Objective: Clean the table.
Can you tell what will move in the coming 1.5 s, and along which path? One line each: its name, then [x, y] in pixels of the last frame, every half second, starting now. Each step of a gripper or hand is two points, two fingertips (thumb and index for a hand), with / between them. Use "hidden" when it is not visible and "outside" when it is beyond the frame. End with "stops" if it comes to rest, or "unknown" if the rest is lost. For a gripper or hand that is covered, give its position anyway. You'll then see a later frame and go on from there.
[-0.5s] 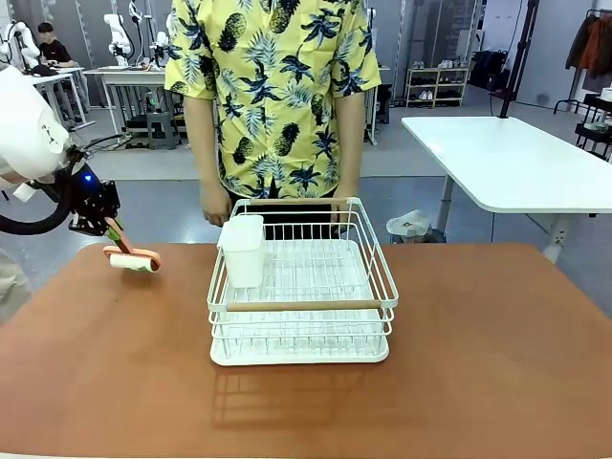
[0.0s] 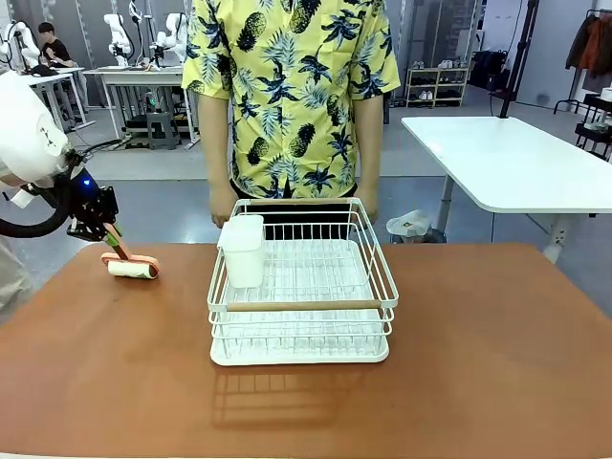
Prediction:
pink lint roller: [127, 258] [127, 264] [127, 271] [126, 277]
human hand on the left: [235, 219]/[229, 229] [245, 214]/[241, 227] stops
robot's left gripper: [120, 231]/[109, 247] [115, 228]/[99, 249] [100, 229]/[71, 251] [101, 227]/[73, 247]

